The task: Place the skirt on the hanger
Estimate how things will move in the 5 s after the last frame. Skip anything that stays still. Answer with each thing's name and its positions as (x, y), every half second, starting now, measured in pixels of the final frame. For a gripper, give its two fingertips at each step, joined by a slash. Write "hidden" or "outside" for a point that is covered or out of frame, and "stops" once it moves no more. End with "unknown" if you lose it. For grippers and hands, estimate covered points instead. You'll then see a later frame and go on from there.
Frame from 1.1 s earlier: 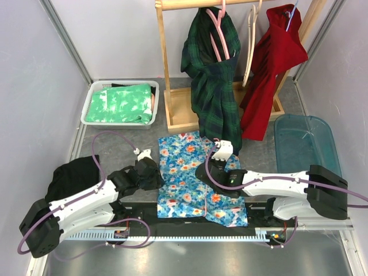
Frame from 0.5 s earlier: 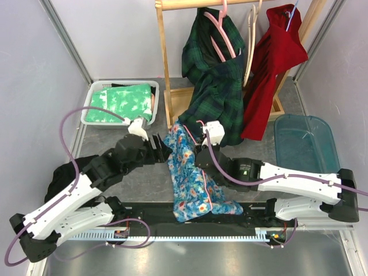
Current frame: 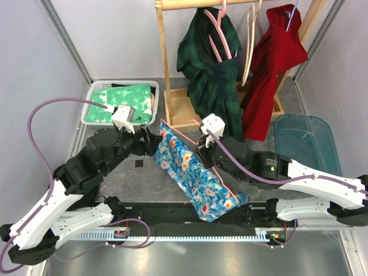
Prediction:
blue floral skirt: (194, 176) (201, 186) (194, 198) (181, 200) (164, 189) (163, 198) (162, 197) (173, 180) (185, 158) (192, 133) (192, 105)
thin pink wire hanger: (199, 157) (200, 164) (192, 171) (182, 168) (168, 163) (165, 167) (162, 167) (172, 149) (183, 129) (191, 104) (197, 75)
robot's left gripper: (145, 132)/(162, 136) (169, 146)/(175, 164) (177, 163)/(177, 175) (171, 169)/(171, 169) (160, 168)/(160, 168) (157, 173)/(157, 173) (155, 173)/(155, 173) (154, 167)/(154, 167) (145, 140)/(155, 158) (118, 127)/(139, 142) (123, 130)/(142, 144)
robot's right gripper: (194, 147)/(194, 147) (190, 157)/(190, 157) (186, 171)/(186, 171) (180, 170)/(181, 169) (192, 179)/(197, 159) (206, 177)/(213, 156) (202, 175)/(202, 173) (201, 175)/(201, 175) (205, 169)/(205, 169) (215, 137)/(215, 137) (206, 109)/(206, 109)

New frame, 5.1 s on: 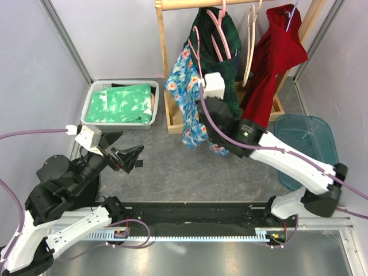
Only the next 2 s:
blue floral skirt: (192, 100) (185, 72) (181, 68) (183, 72) (184, 77)
thin pink wire hanger: (198, 70) (189, 43) (187, 40) (185, 44) (184, 48)
robot's left gripper: (124, 131)/(144, 144) (132, 134)/(151, 146) (132, 134)/(151, 145) (128, 134)/(148, 140) (134, 145)/(154, 147)
robot's right gripper: (205, 102)/(205, 102) (195, 76)/(195, 76) (187, 72)/(187, 72) (188, 74)/(212, 71) (229, 130)/(251, 128)

